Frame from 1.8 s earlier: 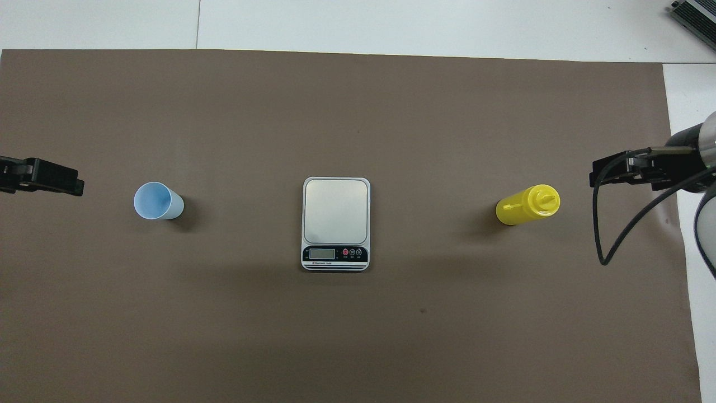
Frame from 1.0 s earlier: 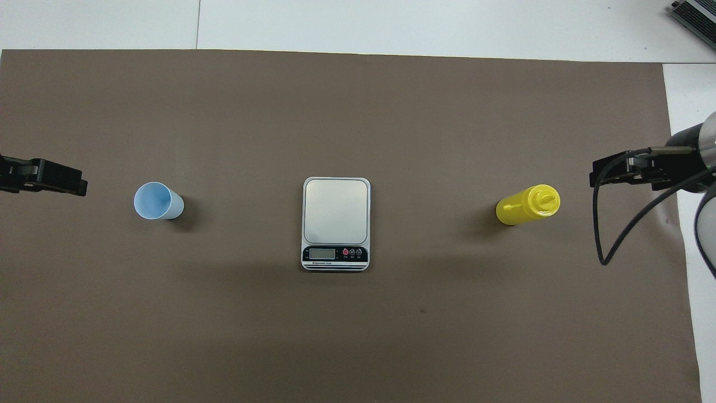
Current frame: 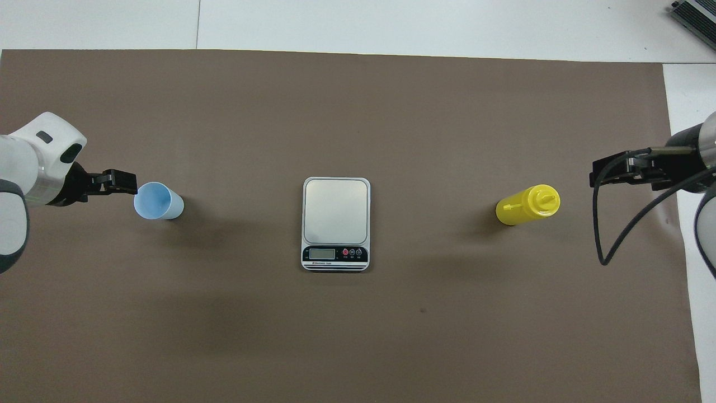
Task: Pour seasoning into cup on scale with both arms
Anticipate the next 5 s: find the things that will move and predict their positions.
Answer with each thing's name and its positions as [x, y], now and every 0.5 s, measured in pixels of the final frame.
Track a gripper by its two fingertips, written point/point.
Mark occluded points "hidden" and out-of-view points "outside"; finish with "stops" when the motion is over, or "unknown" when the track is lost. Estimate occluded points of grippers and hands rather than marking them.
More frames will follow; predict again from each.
light blue cup: [158, 201] [158, 201] [158, 201] [158, 201] [156, 199] [145, 175] [175, 162] [267, 176] [321, 201] [333, 207] [335, 205]
robot's left gripper: [131, 187]/[84, 195] [148, 193]/[105, 203] [156, 196]/[115, 207] [161, 200]/[123, 210] [146, 204]/[142, 205] [124, 178]/[122, 178] [189, 165]/[187, 166] [268, 181]/[266, 181] [315, 206]/[313, 206] stops

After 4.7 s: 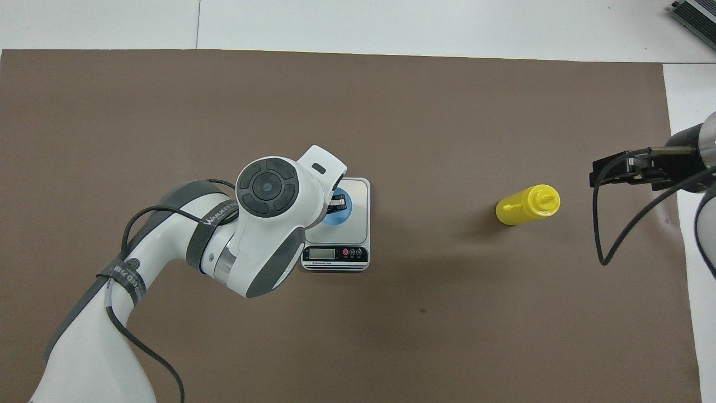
robot's left gripper: [319, 208]/[318, 209] [320, 207]/[319, 207] [321, 205]/[318, 205] [320, 202]/[318, 202] [322, 190]/[297, 195] [258, 166]/[209, 175] [157, 176]/[101, 177] [98, 181]/[37, 177] [92, 186]/[30, 182] [84, 190]/[20, 186] [79, 189]/[15, 186]
robot's right gripper: [654, 183]/[594, 179] [654, 183]/[594, 179] [654, 183]/[594, 179] [654, 183]/[594, 179] [663, 183]/[604, 179] [656, 179]/[597, 176] [666, 182]/[614, 159] [632, 166]/[597, 130] [593, 172]/[573, 131] [563, 197]/[544, 159] [543, 214]/[527, 177]

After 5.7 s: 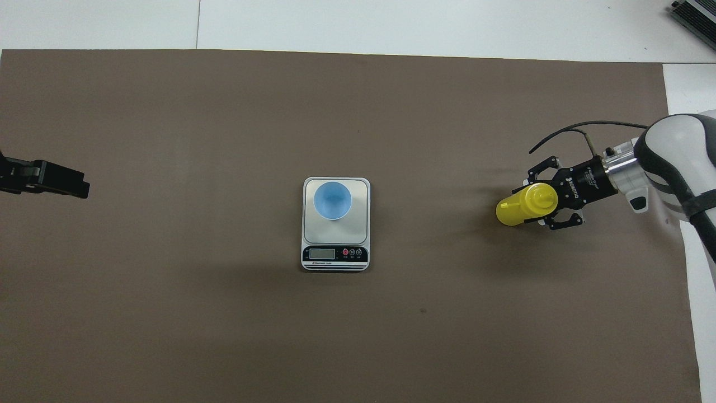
yellow squeeze bottle: [527, 205] [499, 173] [458, 129] [428, 135] [424, 135] [400, 128] [388, 130] [380, 133] [377, 138] [374, 142] [384, 135]
robot's right gripper: [527, 214]/[518, 188] [502, 175]/[502, 151] [461, 148]/[467, 124] [441, 146]/[442, 121] [431, 139]/[427, 116] [402, 138]/[398, 115] [389, 140]/[380, 119] [387, 139]/[374, 120] [385, 146]/[369, 130] [382, 148]/[364, 133] [383, 140]/[365, 125]

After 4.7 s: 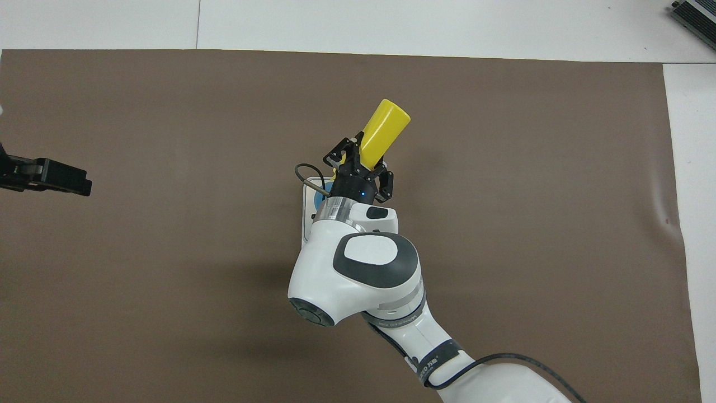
yellow squeeze bottle: [373, 143] [394, 127] [431, 121] [455, 133] [476, 144] [506, 145] [531, 165] [570, 205] [576, 212] [582, 214] [584, 215]
robot's right gripper: [382, 146]/[364, 132] [394, 136]/[379, 118] [438, 132]/[428, 108] [459, 144]/[458, 119] [486, 157]/[488, 133] [512, 166]/[514, 142] [533, 192]/[533, 168] [566, 216]/[564, 193] [581, 234]/[577, 197] [627, 238]/[614, 199] [677, 222]/[645, 193]

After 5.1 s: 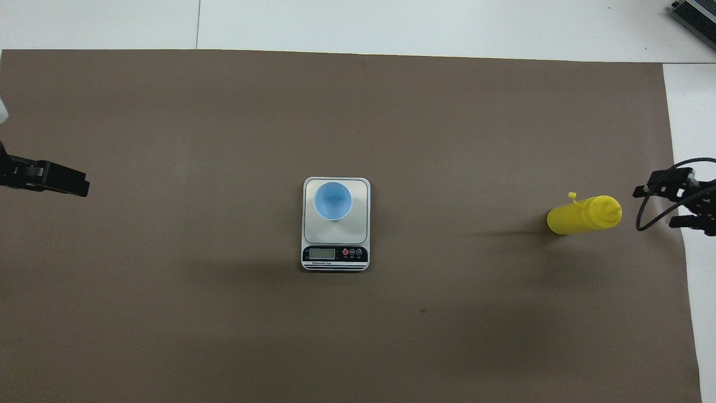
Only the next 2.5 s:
robot's right gripper: [673, 217]/[635, 191] [642, 201]/[589, 190] [651, 189]/[590, 183] [661, 188]/[599, 181] [656, 194]/[595, 187] [648, 192]/[589, 189]

